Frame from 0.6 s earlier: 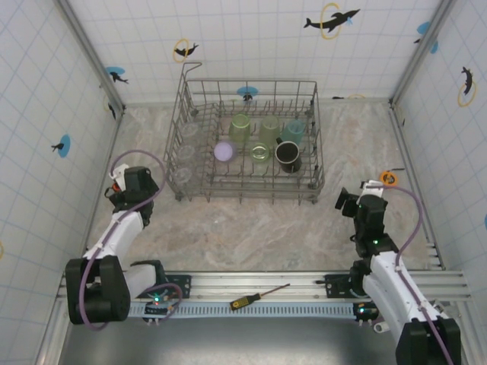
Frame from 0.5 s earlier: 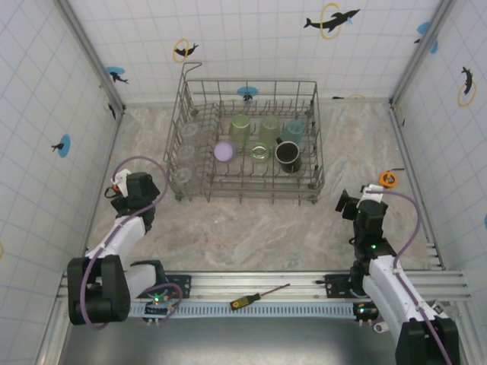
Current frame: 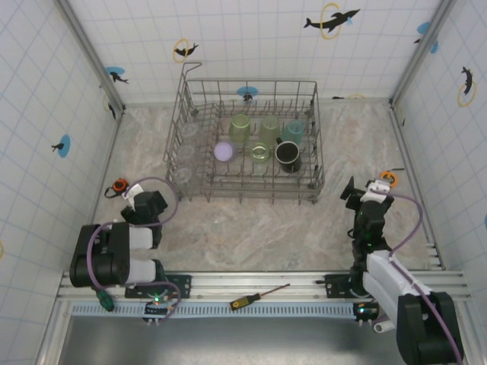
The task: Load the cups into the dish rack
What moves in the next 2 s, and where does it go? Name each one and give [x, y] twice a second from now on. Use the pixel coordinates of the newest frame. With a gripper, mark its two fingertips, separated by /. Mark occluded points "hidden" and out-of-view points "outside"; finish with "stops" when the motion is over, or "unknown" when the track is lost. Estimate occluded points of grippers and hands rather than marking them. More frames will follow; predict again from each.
robot's left gripper: [129, 207]/[152, 194] [138, 195]/[162, 186] [145, 195]/[170, 190] stops
robot's right gripper: [353, 178]/[382, 186] [349, 174]/[377, 181] [343, 176]/[370, 181] [341, 183]/[368, 188] [341, 184]/[367, 188]

